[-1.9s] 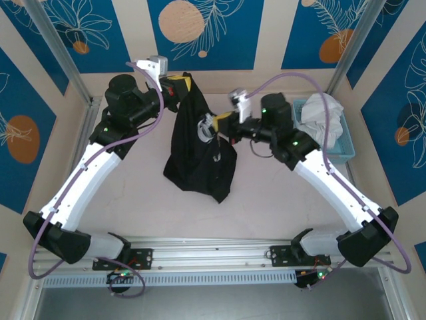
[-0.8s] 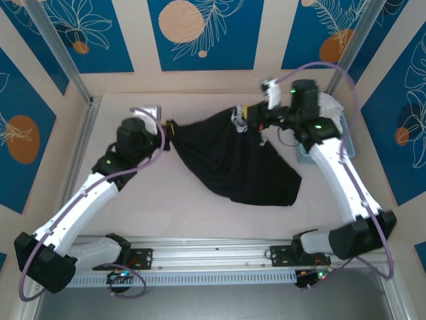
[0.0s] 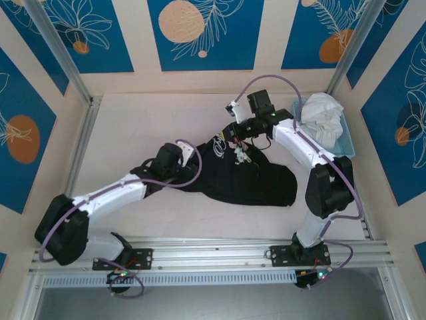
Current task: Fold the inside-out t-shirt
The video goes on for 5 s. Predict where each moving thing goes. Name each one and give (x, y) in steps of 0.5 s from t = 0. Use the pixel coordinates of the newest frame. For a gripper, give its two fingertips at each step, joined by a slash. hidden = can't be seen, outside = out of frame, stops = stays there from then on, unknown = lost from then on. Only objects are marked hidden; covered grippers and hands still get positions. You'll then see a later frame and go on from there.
robot's left gripper: (183, 161)/(196, 168) (193, 157)/(193, 157) (192, 150)/(192, 150) (184, 147)/(184, 147) (174, 146)/(174, 146) (182, 156)/(192, 160) (203, 157)/(205, 158) (211, 147)/(211, 147) (208, 146)/(208, 146) (208, 145)/(208, 145) (194, 138)/(197, 138)
robot's right gripper: (222, 136)/(222, 136) (232, 121)/(235, 120) (207, 158)/(217, 150) (200, 168)/(203, 166) (215, 149)/(215, 149) (215, 146)/(215, 146) (218, 146)/(218, 146) (229, 133)/(229, 133) (225, 151)/(230, 147) (208, 160)/(210, 157) (212, 146)/(212, 145)

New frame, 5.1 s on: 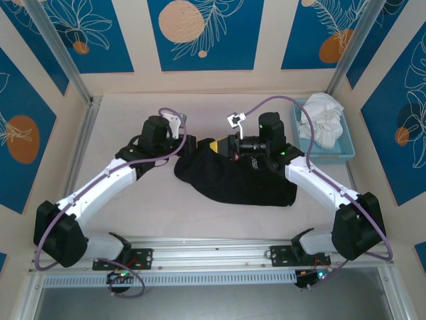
robot's left gripper: (190, 140)/(195, 140) (194, 154)/(203, 157) (205, 157)/(205, 157) (197, 154)/(197, 154) (200, 160)/(200, 160) (199, 159)/(199, 159) (183, 155)/(184, 155) (176, 155)/(190, 159) (199, 156)/(199, 156) (205, 155)/(205, 155) (206, 155)/(207, 155)
robot's right gripper: (211, 145)/(211, 145) (213, 135)/(213, 136) (222, 132)/(222, 132) (219, 132)/(219, 132) (220, 142)/(227, 141) (211, 163)/(214, 162) (215, 146)/(215, 146) (214, 147)/(214, 147) (221, 145)/(221, 145) (219, 153)/(225, 149) (216, 157)/(222, 151)

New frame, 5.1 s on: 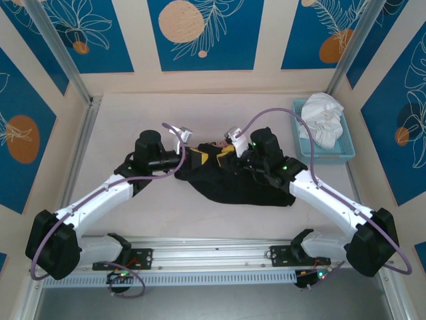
robot's left gripper: (206, 155)/(207, 155) (206, 155)/(206, 155) (204, 155)/(205, 155) (202, 154)/(202, 154) (202, 154)/(203, 154) (200, 154)/(200, 154) (194, 154)/(198, 156) (171, 153)/(183, 156) (194, 150)/(204, 155) (206, 159)/(206, 159) (202, 155)/(202, 155)
robot's right gripper: (218, 157)/(222, 152) (212, 162)/(214, 159) (213, 158)/(213, 157) (210, 161)/(212, 157) (207, 159)/(210, 154) (212, 154)/(212, 154) (213, 148)/(214, 148) (210, 145)/(210, 145) (211, 141)/(211, 141) (218, 140)/(219, 140) (220, 156)/(224, 152)

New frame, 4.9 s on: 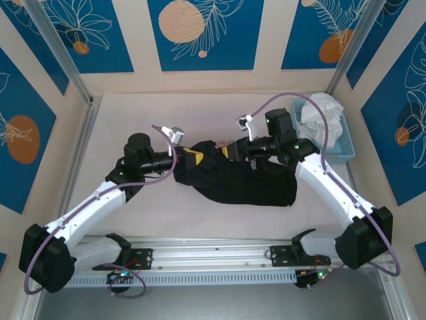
robot's left gripper: (202, 154)/(202, 155) (202, 155)/(203, 155) (202, 155)/(202, 155) (192, 153)/(195, 154) (170, 152)/(183, 157) (197, 161)/(206, 167) (199, 159)/(199, 159) (194, 158)/(194, 158) (180, 155)/(180, 155) (175, 160)/(188, 167) (189, 154)/(195, 157)
robot's right gripper: (223, 151)/(227, 149) (214, 155)/(218, 151) (211, 155)/(213, 153) (210, 152)/(210, 152) (209, 147)/(209, 147) (210, 144)/(210, 144) (214, 141)/(214, 141) (223, 138)/(223, 138) (220, 142)/(220, 142) (210, 146)/(211, 146) (209, 148)/(209, 148)

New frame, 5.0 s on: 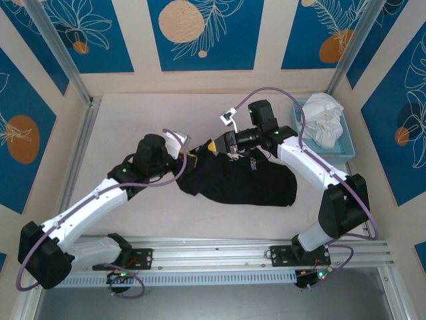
robot's left gripper: (189, 154)/(195, 158) (199, 152)/(199, 152) (195, 146)/(195, 146) (194, 146)/(194, 146) (192, 146)/(192, 146) (183, 144)/(183, 144) (183, 150)/(183, 150) (197, 154)/(197, 154) stops
robot's right gripper: (209, 148)/(209, 148) (214, 142)/(214, 142) (217, 155)/(222, 152) (202, 167)/(209, 164) (205, 169)/(206, 168) (208, 168)/(209, 167) (215, 170)/(215, 170) (228, 177)/(229, 177) (226, 184)/(232, 180) (217, 185)/(223, 180) (223, 182)/(224, 182)

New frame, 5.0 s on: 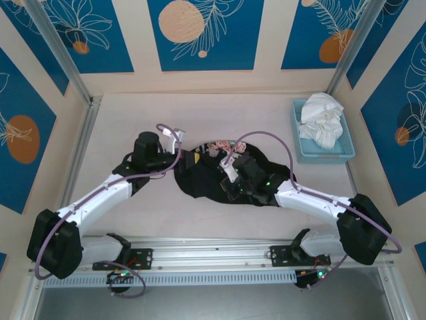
black floral t-shirt: (232, 175) (231, 175) (230, 175) (231, 176) (227, 180) (226, 181) (223, 177) (219, 143) (220, 159) stops
robot's left gripper: (198, 156)/(198, 156) (188, 151)/(188, 151) (178, 154)/(178, 154) (164, 167)/(164, 167) (143, 188)/(159, 184) (175, 154)/(191, 152) (186, 148)/(186, 148) (182, 142)/(190, 142) (182, 156)/(193, 155) (182, 164)/(195, 162) (198, 153)/(208, 155)
robot's right gripper: (223, 182)/(224, 182) (225, 175)/(225, 175) (221, 184)/(221, 184) (201, 202)/(201, 202) (194, 210)/(197, 206) (235, 153)/(248, 152) (236, 147)/(237, 147) (255, 156)/(264, 154) (229, 157)/(240, 155) (223, 146)/(223, 146) (231, 146)/(232, 146)

